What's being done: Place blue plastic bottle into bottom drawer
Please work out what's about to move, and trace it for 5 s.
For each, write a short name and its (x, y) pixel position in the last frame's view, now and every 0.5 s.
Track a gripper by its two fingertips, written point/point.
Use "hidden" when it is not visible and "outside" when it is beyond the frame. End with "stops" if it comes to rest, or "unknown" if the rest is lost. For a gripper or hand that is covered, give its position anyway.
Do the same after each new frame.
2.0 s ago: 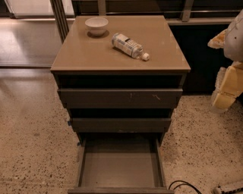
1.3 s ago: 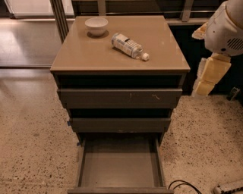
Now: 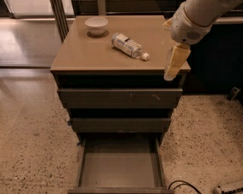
robot gripper with yellow fingers: (168, 79)/(164, 26) (157, 66)/(149, 17) (143, 58)/(133, 11) (135, 56)/(128, 10) (134, 56)/(126, 12) (128, 57)/(123, 17) (125, 58)/(121, 20) (125, 61)/(123, 23) (123, 64)/(124, 28) (123, 64)/(124, 28) (124, 60)/(125, 35)

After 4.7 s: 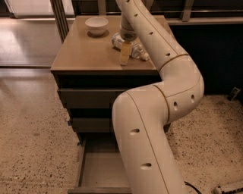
clear plastic bottle with blue label: (129, 46) (132, 47) (133, 48) (133, 48) (137, 45) (137, 43) (136, 41) (133, 37) (133, 35) (135, 35) (136, 48)
robot gripper with yellow fingers: (123, 64)/(124, 28) (124, 58)/(125, 39) (125, 56)/(126, 42) (125, 56)/(126, 42) (127, 52)/(129, 39) (128, 50)/(130, 36) (127, 48)/(129, 34) (125, 44)/(126, 30) (124, 42)/(126, 28) (126, 43)/(127, 28) (126, 56)/(127, 40)

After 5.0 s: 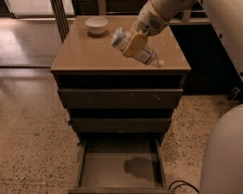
clear plastic bottle with blue label: (136, 48) (134, 53) (131, 65) (127, 82) (125, 100) (129, 110) (134, 122) (137, 133) (138, 138) (139, 144) (140, 155)
robot gripper with yellow fingers: (126, 56)/(127, 40) (124, 60)/(126, 44) (121, 73)/(122, 57) (116, 90)/(118, 74) (115, 108)/(117, 92) (119, 117)/(121, 103) (124, 129)/(126, 115) (128, 139)/(130, 126) (128, 145)/(130, 132) (129, 151)/(131, 138) (130, 162)/(132, 149)

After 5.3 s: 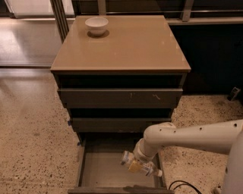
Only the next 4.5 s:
clear plastic bottle with blue label: (140, 164) (142, 169) (144, 171) (144, 171) (142, 171) (141, 172) hidden hidden hidden hidden
robot gripper with yellow fingers: (131, 171)/(133, 159) (133, 175)/(135, 164) (134, 176)/(136, 165) (134, 177)/(136, 165) (133, 178)/(135, 166) (131, 178)/(133, 167) (129, 179)/(131, 169) (129, 181)/(131, 167) (128, 184)/(131, 163) (128, 186)/(132, 160)

